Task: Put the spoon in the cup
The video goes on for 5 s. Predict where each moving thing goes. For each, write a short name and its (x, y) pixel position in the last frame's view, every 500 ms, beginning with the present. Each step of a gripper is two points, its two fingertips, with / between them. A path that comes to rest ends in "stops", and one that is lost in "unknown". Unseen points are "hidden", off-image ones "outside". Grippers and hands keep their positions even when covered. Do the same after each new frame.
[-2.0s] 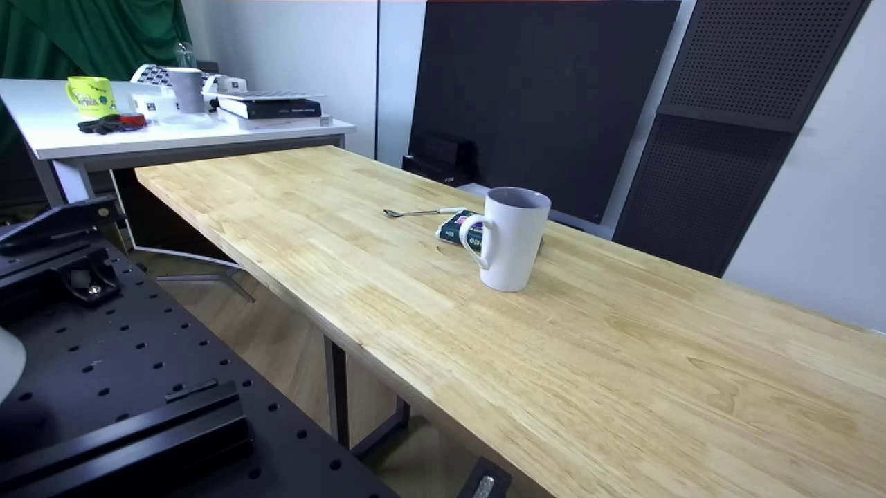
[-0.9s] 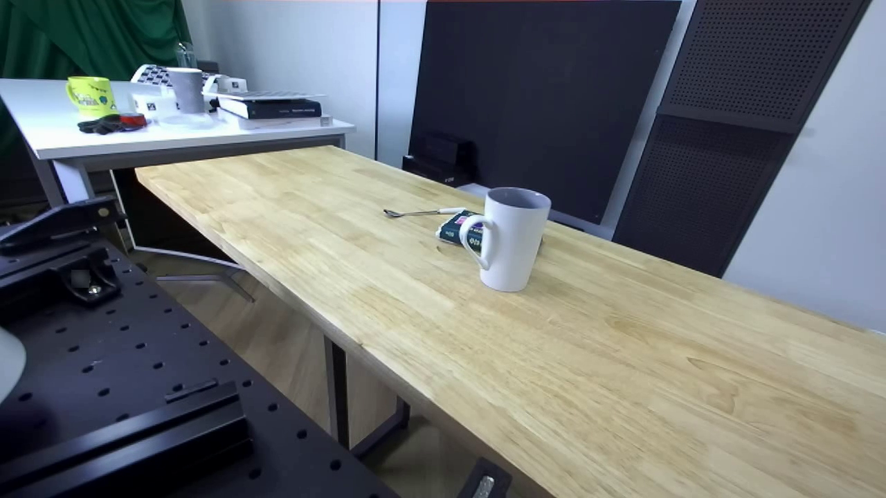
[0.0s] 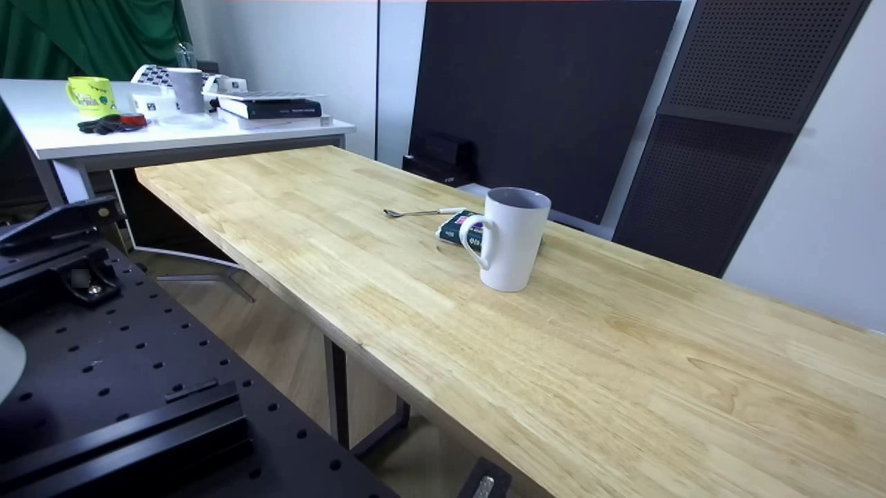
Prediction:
black robot gripper: outside outside (462, 32)/(494, 44) (474, 35)/(507, 48) (476, 62)/(507, 76) (463, 109)/(490, 124) (451, 153)/(474, 168) (446, 175)/(468, 189) (449, 188)/(467, 202) (442, 207)/(453, 214) (450, 205)/(455, 209)

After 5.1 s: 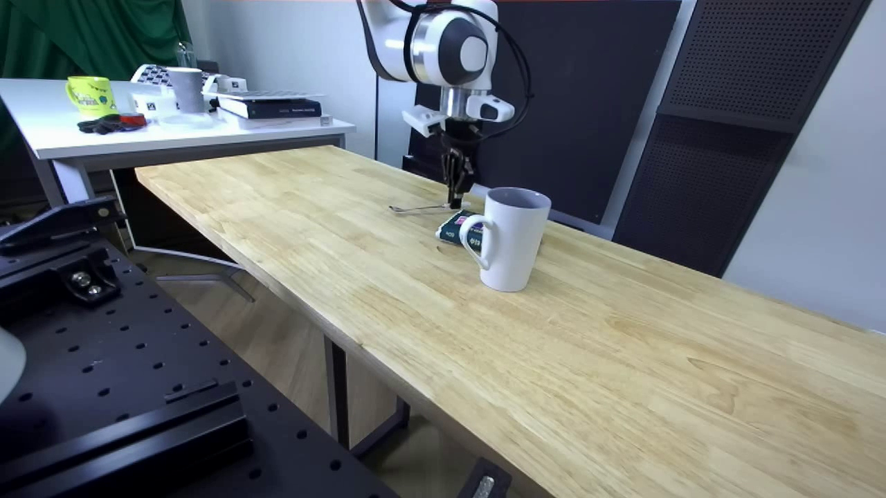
white-handled metal spoon: (429, 208) (485, 144) (541, 80) (567, 74) (585, 79) (579, 95) (574, 103) (561, 120) (550, 141) (535, 160) (527, 182)
black robot gripper: (451, 205)/(455, 209) (505, 135)/(510, 139) (559, 66)/(565, 70) (587, 52)/(593, 56) (607, 49)/(613, 54) (602, 64)/(608, 69) (592, 70)/(597, 74) (577, 87)/(583, 92) (564, 109)/(571, 113) (547, 130)/(553, 134) (538, 129)/(552, 133)

